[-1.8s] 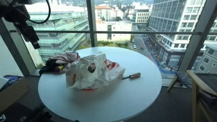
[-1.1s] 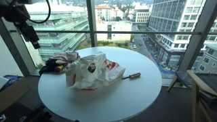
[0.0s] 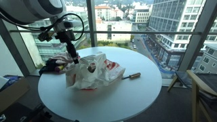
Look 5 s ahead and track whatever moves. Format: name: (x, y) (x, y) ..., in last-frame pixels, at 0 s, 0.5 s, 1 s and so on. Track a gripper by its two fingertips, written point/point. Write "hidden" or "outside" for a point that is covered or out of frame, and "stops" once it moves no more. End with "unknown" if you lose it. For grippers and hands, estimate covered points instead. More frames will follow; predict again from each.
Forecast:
white and red plastic bag: (94, 72) (94, 72) (94, 72) (94, 73) (94, 72) (97, 69) (101, 67) (106, 65) (108, 64) (108, 65) (107, 66)
gripper: (77, 63)/(75, 59) (87, 62)/(86, 60) (86, 65)/(86, 64) (87, 65)/(88, 65) (90, 63)/(91, 63) (105, 51)/(105, 52) (117, 46)/(116, 47) (120, 39)/(119, 40) (122, 34)/(121, 35) (114, 36)/(112, 38) (94, 31)/(90, 33)

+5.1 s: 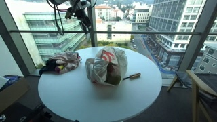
white and red plastic bag: (107, 66) (107, 66) (107, 66) (107, 66) (107, 66) (111, 66) (118, 66) (125, 66) (129, 66) stops
wooden-handled screwdriver: (132, 76) (132, 76) (132, 76) (132, 76) (132, 76) (132, 76) (134, 77) (138, 79) (140, 80) stops
gripper: (91, 32)/(88, 34) (80, 52)/(76, 51) (73, 63)/(70, 60) (74, 66)/(72, 63) (81, 75)/(80, 71) (91, 79)/(90, 74) (101, 75)/(99, 70) (110, 72)/(108, 68) (111, 71)/(109, 67) (96, 64)/(95, 61) (78, 57)/(77, 53)

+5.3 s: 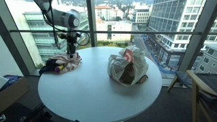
gripper: (72, 58)/(69, 55) (64, 59)/(60, 56) (63, 62)/(58, 58) (64, 62)/(60, 59) (65, 60)/(60, 57) (65, 64)/(61, 61) (64, 69)/(59, 67) (62, 68)/(57, 66) (62, 69)/(55, 67) (62, 70)/(55, 69) (61, 71)/(57, 71)

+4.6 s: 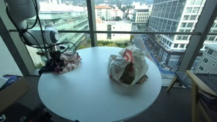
yellow tub with purple lid: (59, 68) (61, 66) (63, 63) (66, 62) (72, 64) (76, 70) (78, 76) (80, 79) (82, 81) stops
gripper: (62, 71)/(55, 69) (62, 71)/(58, 71) (64, 70)/(60, 70) (67, 64)/(63, 64) (71, 66)/(67, 67) (77, 72)/(72, 72) (79, 77)/(73, 77) (81, 81)/(76, 81) (81, 81)/(76, 81) (83, 76)/(74, 76) (78, 60)/(71, 61)

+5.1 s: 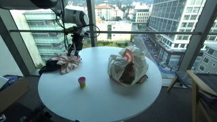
gripper: (76, 56)/(69, 57) (66, 55)/(60, 54) (66, 59)/(60, 55) (64, 63)/(60, 61) (62, 62)/(61, 61) (66, 63)/(65, 62) (74, 64)/(74, 64) (70, 62)/(67, 62) (67, 60)/(62, 58) (71, 66)/(66, 64) (71, 70)/(67, 67)

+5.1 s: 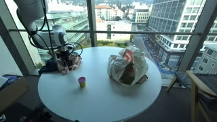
gripper: (70, 70)/(67, 68) (69, 69)/(69, 69) (70, 66)/(70, 65) (72, 63)/(72, 63) (74, 64)/(73, 64) (70, 66)/(69, 66) (70, 70)/(65, 68) (71, 71)/(64, 68) (72, 73)/(66, 71) (71, 73)/(70, 73) (74, 76)/(73, 76)

